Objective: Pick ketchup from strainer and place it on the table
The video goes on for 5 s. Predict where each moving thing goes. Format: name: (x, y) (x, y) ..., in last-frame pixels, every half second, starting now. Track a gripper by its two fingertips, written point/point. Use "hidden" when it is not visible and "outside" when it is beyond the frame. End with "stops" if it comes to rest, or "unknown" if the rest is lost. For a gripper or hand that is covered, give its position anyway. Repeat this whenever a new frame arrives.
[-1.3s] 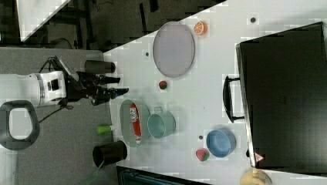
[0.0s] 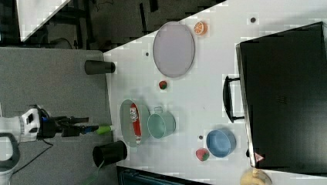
red ketchup bottle: (135, 122) (135, 122) (135, 122) (135, 122) (135, 121) (134, 119) (133, 116) (130, 107) (127, 98) (131, 92) (164, 96)
black robot gripper: (89, 120)/(99, 128) (94, 126)/(103, 130) (105, 129)/(113, 130) (122, 128)/(129, 128) (127, 127)/(134, 126) (130, 125)/(137, 124) (131, 121)/(138, 120) (127, 113)/(135, 112) (124, 104)/(133, 103) (127, 99)/(137, 98) (160, 104)/(170, 103)

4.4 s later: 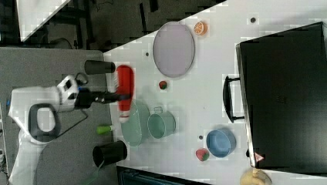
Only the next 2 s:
red ketchup bottle: (124, 91) (157, 95) (188, 99) (194, 101) (200, 103)
black robot gripper: (121, 98)/(131, 97) (153, 103)/(164, 102) (183, 108)/(194, 107) (186, 109)/(195, 108) (188, 110)/(197, 109)

